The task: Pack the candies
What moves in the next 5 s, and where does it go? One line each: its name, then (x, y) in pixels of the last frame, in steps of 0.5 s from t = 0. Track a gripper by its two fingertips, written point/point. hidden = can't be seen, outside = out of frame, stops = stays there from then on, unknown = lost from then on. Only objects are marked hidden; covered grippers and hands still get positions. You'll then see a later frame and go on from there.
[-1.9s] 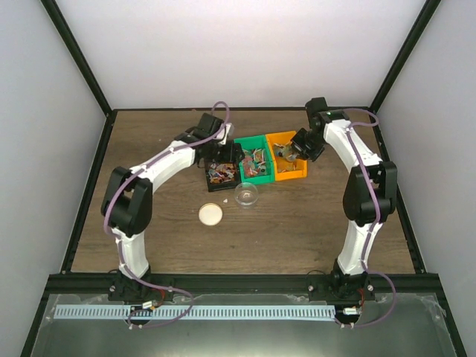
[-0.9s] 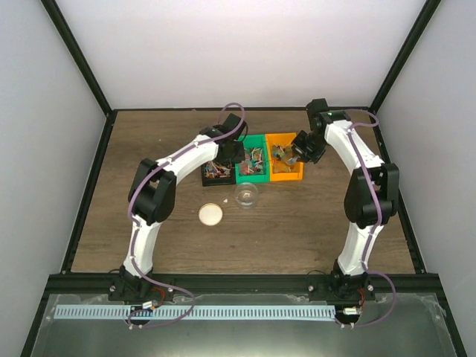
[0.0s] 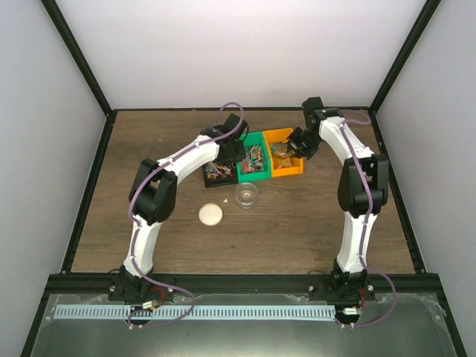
orange candy bin: (283, 152) (284, 152) (286, 151) (286, 150) (286, 149) (285, 147) (284, 145) (281, 141) (282, 141) (284, 144) (286, 146)
metal scoop: (283, 150) (284, 151) (290, 155) (293, 155) (291, 152) (288, 149) (286, 147) (281, 141) (280, 140) (282, 144) (285, 146)
robot's right gripper: (288, 155)/(291, 157) (293, 155)/(296, 157) (299, 158)/(303, 160) (303, 156)/(306, 159) (294, 147)/(297, 150) (295, 147)/(298, 149) (298, 153)/(301, 155) (283, 144)/(286, 146) (273, 150)/(275, 152) (278, 155)/(280, 157) (286, 156)/(287, 158)

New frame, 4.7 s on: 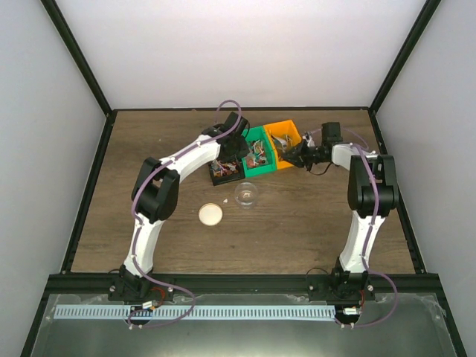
metal scoop: (283, 146) (287, 147) (289, 147) (283, 142) (277, 138) (270, 143) (263, 147) (264, 148) (266, 151) (264, 154) (262, 158)
robot's left gripper: (237, 155)/(242, 153) (238, 155)/(243, 153) (238, 157)/(246, 154) (235, 146)/(259, 145) (254, 141)/(269, 148) (250, 132)/(259, 137) (253, 139)/(254, 140) (253, 143)/(253, 143) (255, 146)/(255, 146) (250, 149)/(250, 149) (248, 156)/(248, 156)
robot's right gripper: (282, 156)/(283, 158) (289, 154)/(290, 156) (294, 155)/(295, 157) (292, 151)/(293, 153) (286, 153)/(286, 154) (278, 160)/(278, 162) (279, 160)/(279, 162) (279, 160)/(279, 163) (279, 154)/(280, 161) (292, 144)/(296, 150) (288, 151)/(293, 158)

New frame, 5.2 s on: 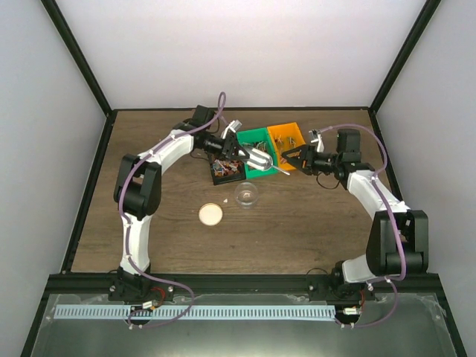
robot's right gripper: (283, 155)/(287, 160) (279, 158)/(283, 163) (279, 156)/(284, 161) (277, 160)/(283, 166) (278, 161)/(280, 164) (277, 161)/(278, 162) (277, 160)/(277, 161) (275, 161)/(277, 164) (275, 163)/(277, 167) (277, 160)/(279, 164) (281, 159)/(283, 161)

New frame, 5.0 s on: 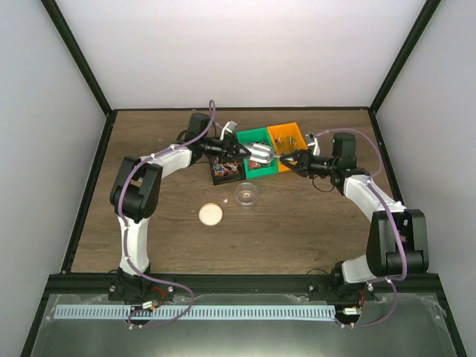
metal scoop: (263, 153) (263, 155) (267, 153) (272, 151) (283, 150) (293, 149) (296, 147) (302, 146) (299, 150) (298, 151) (291, 146)
robot's left gripper: (250, 154)/(250, 154) (249, 155)/(249, 155) (249, 155)/(250, 155) (237, 149)/(241, 143) (201, 130)/(206, 129) (178, 150)/(178, 150) (182, 158)/(203, 150) (201, 163)/(216, 159) (204, 163)/(210, 162) stops
robot's right gripper: (281, 159)/(283, 161) (284, 159)/(285, 160) (284, 160)/(285, 161) (296, 155)/(297, 157) (315, 149)/(316, 152) (306, 149)/(307, 152) (290, 157)/(292, 160) (312, 147)/(313, 150) (307, 151)/(309, 153) (305, 146)/(307, 148) (296, 140)/(298, 142)

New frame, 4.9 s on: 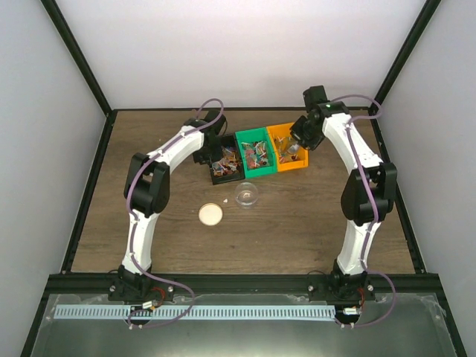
metal scoop: (292, 146) (290, 145) (286, 143) (282, 143) (283, 146) (277, 145) (270, 143) (263, 141) (251, 137) (244, 140) (243, 138)
robot's left gripper: (206, 161)/(212, 160) (206, 161)/(211, 160) (207, 164)/(211, 163) (207, 165)/(211, 164) (206, 165)/(211, 164) (202, 166)/(220, 161) (204, 151)/(227, 146) (229, 133)/(242, 133) (234, 135)/(242, 135) (223, 132)/(231, 131) (230, 135)/(232, 135)
robot's right gripper: (296, 140)/(298, 142) (299, 144)/(301, 146) (288, 145)/(290, 147) (276, 154)/(277, 156) (282, 159)/(283, 162) (289, 151)/(289, 154) (292, 149)/(292, 151) (273, 152)/(274, 154) (263, 146)/(264, 149) stops

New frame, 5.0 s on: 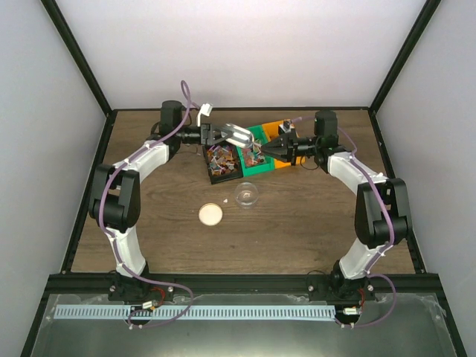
metal scoop: (242, 138) (241, 140) (243, 132) (244, 128) (245, 127) (246, 129) (255, 128) (265, 128) (272, 135) (276, 140) (278, 147)
robot's left gripper: (230, 135)/(232, 134) (229, 132)/(230, 131) (229, 127)/(229, 127) (229, 128)/(230, 128) (231, 128)/(231, 128) (232, 129)/(233, 129) (232, 132)/(233, 128) (212, 121)/(219, 114) (199, 129)/(211, 131) (204, 137)/(215, 140) (203, 144)/(211, 146)
robot's right gripper: (262, 149)/(262, 152) (262, 152)/(262, 154) (262, 141)/(264, 153) (273, 121)/(277, 137) (265, 125)/(268, 135) (261, 126)/(262, 129) (261, 128)/(262, 130) (282, 126)/(282, 128) (288, 133)/(289, 136) (292, 137)/(292, 139) (295, 143)/(296, 146)

